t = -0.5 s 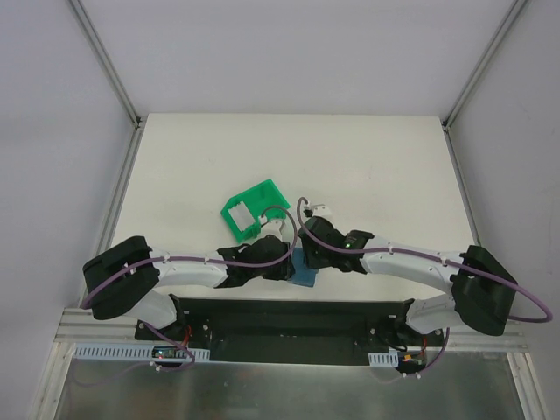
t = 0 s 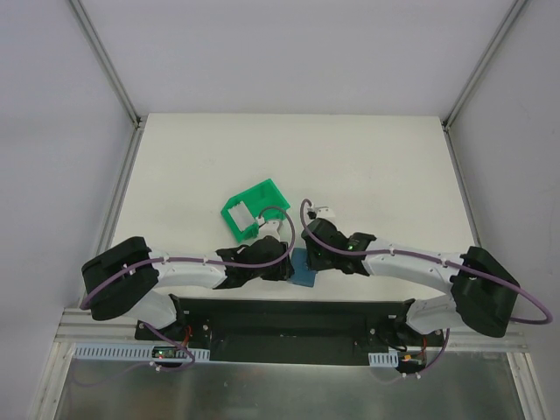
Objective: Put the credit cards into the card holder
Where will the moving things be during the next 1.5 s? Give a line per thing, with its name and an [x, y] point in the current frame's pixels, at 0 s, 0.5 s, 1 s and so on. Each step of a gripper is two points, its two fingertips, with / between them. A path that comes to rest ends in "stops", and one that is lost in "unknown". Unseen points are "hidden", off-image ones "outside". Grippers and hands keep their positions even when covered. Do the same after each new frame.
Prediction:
robot's left gripper: [285, 270]/[293, 271] [283, 269]/[293, 271] [259, 254]/[287, 257] [201, 226]/[227, 215]
robot's right gripper: [308, 262]/[314, 261] [305, 262]/[310, 261] [313, 245]/[340, 243] [372, 229]/[400, 240]

